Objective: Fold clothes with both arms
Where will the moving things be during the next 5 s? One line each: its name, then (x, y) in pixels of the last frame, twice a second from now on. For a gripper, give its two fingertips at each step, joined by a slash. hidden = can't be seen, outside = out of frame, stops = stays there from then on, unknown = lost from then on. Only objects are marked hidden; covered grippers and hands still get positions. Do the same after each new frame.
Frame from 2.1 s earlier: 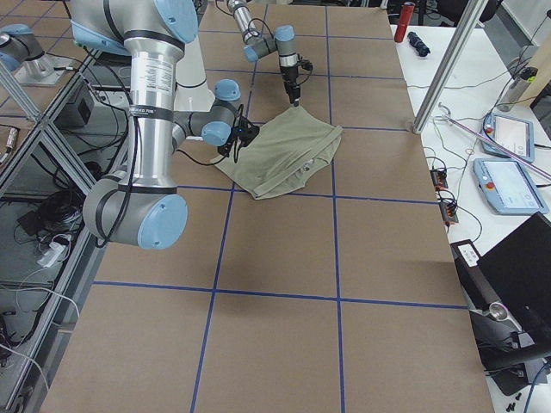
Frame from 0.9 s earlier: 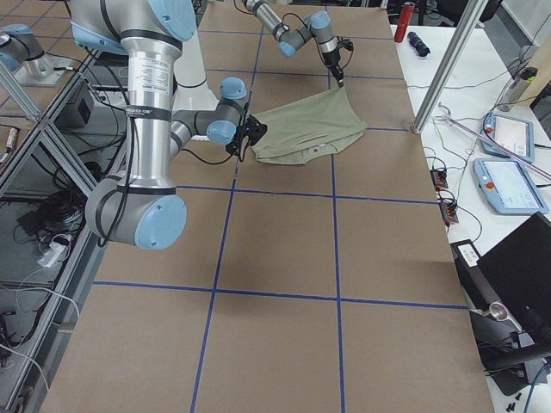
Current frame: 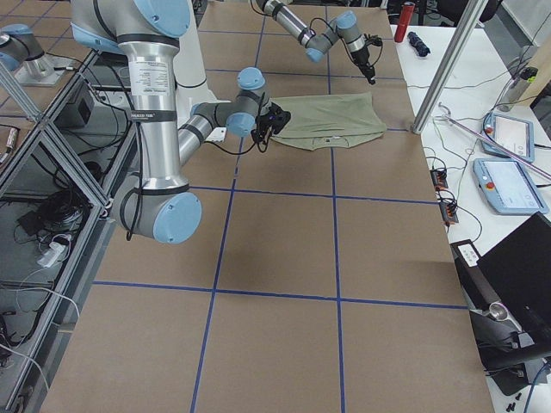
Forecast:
robot's left gripper: (371, 84)/(372, 84) (349, 74)/(352, 75) (339, 68)/(341, 69) (336, 68)/(339, 69) (335, 69)/(338, 70) (335, 69)/(338, 70) (335, 67)/(338, 68) (334, 66)/(337, 67) stops
robot's right gripper: (278, 127)/(265, 143) (286, 121)/(277, 137) (286, 118)/(285, 132) (281, 123)/(286, 134) (277, 129)/(283, 140) (278, 134)/(284, 145) (274, 151)/(282, 162) (272, 146)/(279, 157) (290, 129)/(297, 139) (303, 130)/(309, 139) (313, 137)/(319, 148)

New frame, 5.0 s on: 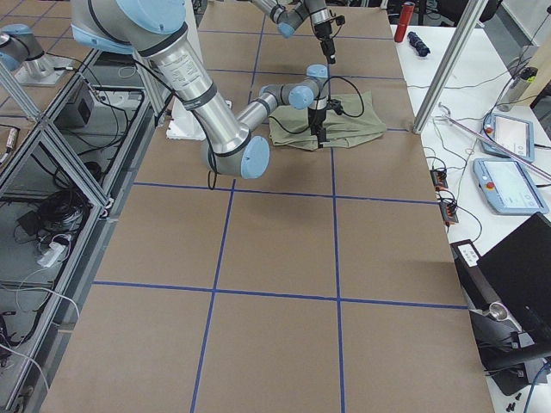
robot's left gripper: (330, 65)/(333, 65) (330, 64)/(333, 64) (330, 64)/(333, 64) (329, 62)/(332, 62) (329, 62)/(332, 62) (329, 62)/(332, 62) (329, 62)/(331, 62) (323, 58)/(325, 58) stops
robot's right gripper: (313, 137)/(319, 148) (314, 141)/(321, 152) (313, 127)/(317, 139) (325, 119)/(329, 130) (332, 123)/(334, 130) (332, 125)/(334, 131) (332, 129)/(332, 129) (331, 134)/(331, 135) (330, 139)/(331, 142) (324, 127)/(325, 141) (302, 123)/(294, 138)

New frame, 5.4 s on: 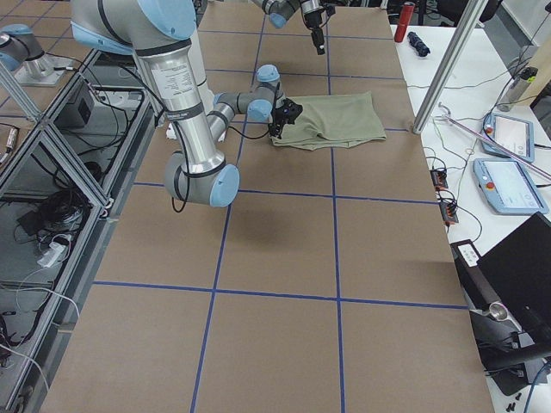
robot's left gripper: (320, 56)/(323, 55) (320, 56)/(322, 55) (320, 56)/(323, 55) (320, 56)/(322, 55) (320, 56)/(323, 55) (320, 55)/(323, 55) (320, 54)/(322, 54) (318, 54)/(320, 54) (304, 65)/(309, 64) (278, 79)/(283, 79) (259, 92)/(264, 94)
robot's right gripper: (292, 125)/(280, 138) (287, 129)/(274, 142) (286, 132)/(273, 144) (285, 134)/(275, 144) (284, 137)/(277, 143) (287, 137)/(283, 141) (287, 138)/(285, 139) (283, 133)/(282, 134) (270, 131)/(269, 132) (265, 132)/(263, 133) (264, 132)/(263, 134)

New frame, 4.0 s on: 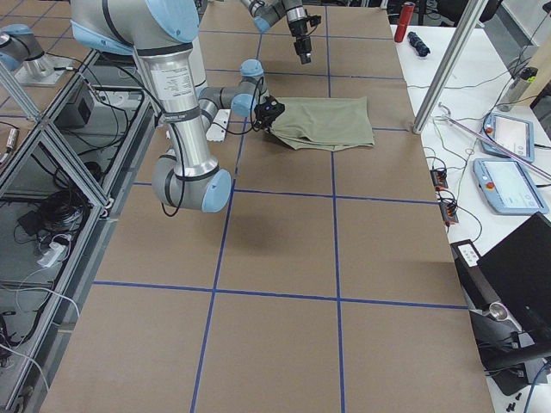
olive green shirt: (319, 123) (317, 123) (315, 124) (314, 124) (314, 124) (310, 123) (305, 122) (305, 121) (312, 122) (318, 122) (322, 124)
robot's left gripper: (304, 65)/(309, 64) (278, 79)/(283, 79) (259, 92)/(264, 94) (253, 97)/(258, 100) (254, 100)/(258, 103) (256, 101)/(257, 102) (252, 91)/(252, 91) (252, 76)/(252, 76) (292, 75)/(292, 75) (322, 79)/(322, 79) (336, 89)/(336, 89)
robot's right gripper: (270, 131)/(269, 132) (265, 132)/(263, 133) (264, 132)/(263, 134) (263, 133)/(262, 134) (263, 133)/(262, 134) (263, 133)/(262, 134) (260, 129)/(259, 131) (260, 119)/(259, 120) (298, 116)/(297, 117) (329, 121)/(328, 122) (338, 131)/(337, 133)

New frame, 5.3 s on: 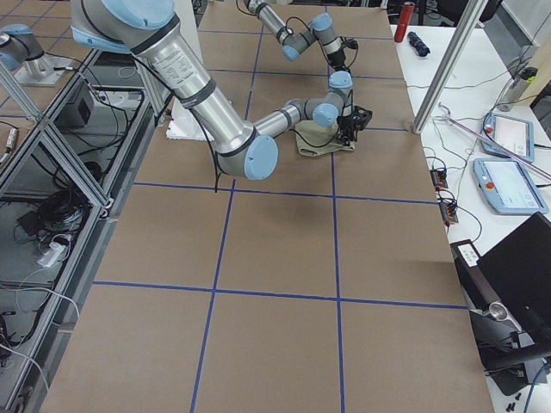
robot's left gripper: (348, 87)/(349, 87) (353, 78)/(356, 80) (343, 60)/(344, 62) (339, 26)/(337, 29) outside outside outside stops
robot's right gripper: (350, 142)/(348, 145) (370, 143)/(364, 158) (375, 172)/(372, 191) (370, 204)/(371, 228) (359, 228)/(362, 257) (334, 228)/(336, 257) (322, 237)/(324, 267) (322, 241)/(323, 270) stops

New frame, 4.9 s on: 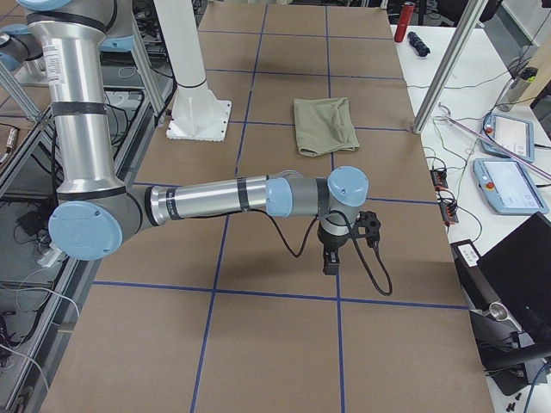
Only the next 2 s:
robot's right gripper: (325, 242)/(327, 270) (325, 241)/(327, 270) (325, 242)/(327, 270) (323, 243)/(324, 272) (314, 246)/(315, 275)

